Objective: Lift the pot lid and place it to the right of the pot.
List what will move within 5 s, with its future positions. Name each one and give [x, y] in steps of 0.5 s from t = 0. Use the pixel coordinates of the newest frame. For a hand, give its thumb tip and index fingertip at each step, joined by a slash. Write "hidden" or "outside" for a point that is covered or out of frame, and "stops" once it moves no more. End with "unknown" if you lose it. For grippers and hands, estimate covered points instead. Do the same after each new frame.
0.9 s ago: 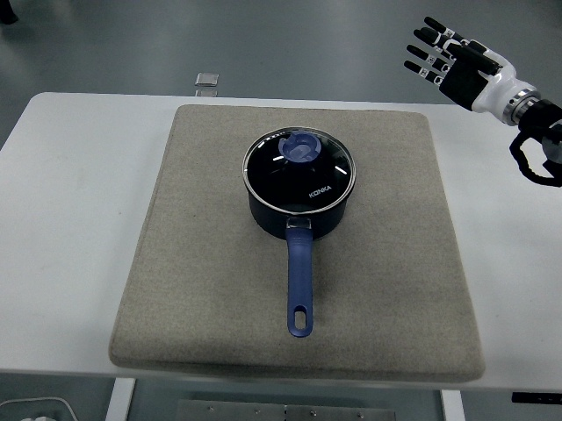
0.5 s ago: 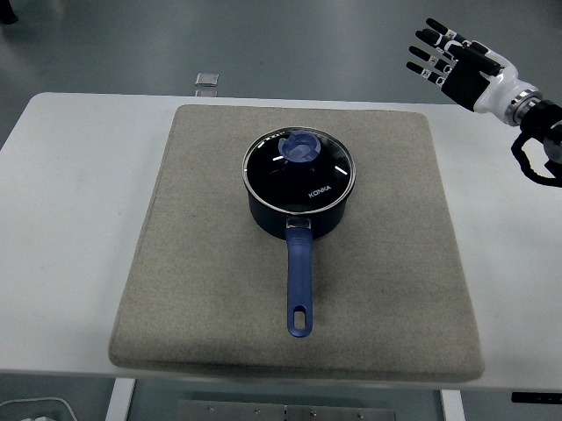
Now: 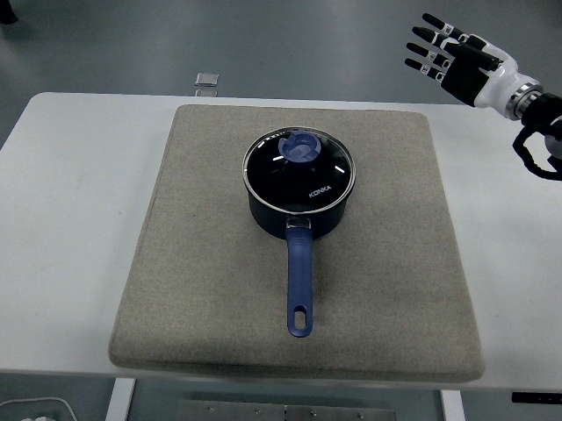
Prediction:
black and white robot hand: [414, 30]/[423, 16] [399, 34]/[407, 10] [364, 28]/[366, 7] [315, 45]/[311, 7] [311, 104]/[288, 55] [317, 147]/[276, 103] [327, 160]/[279, 123] [325, 164]/[278, 127] [317, 166]/[273, 135] [315, 167]/[276, 139] [315, 166]/[278, 138]

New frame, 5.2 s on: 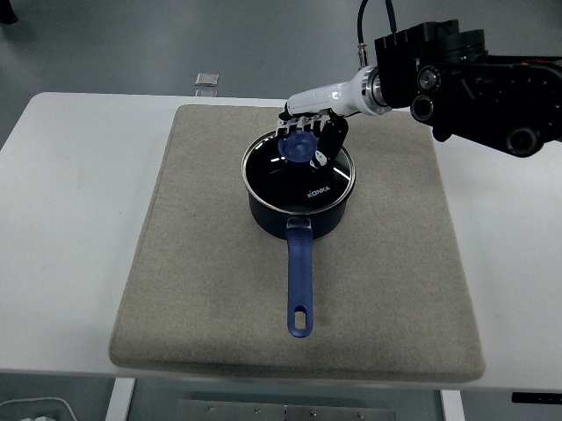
glass pot lid with blue knob: [298, 171] [298, 162] [325, 144] [388, 136] [413, 146] [406, 161] [401, 164] stops
black and white robot hand: [314, 166]/[279, 138] [314, 156]/[278, 129] [342, 136]/[306, 108] [399, 131]/[377, 101] [422, 142]/[407, 111] [413, 160]/[401, 129] [414, 157]/[394, 112] [381, 126]/[372, 75] [355, 93]/[358, 51] [358, 55]/[367, 27] [381, 34]/[391, 21]

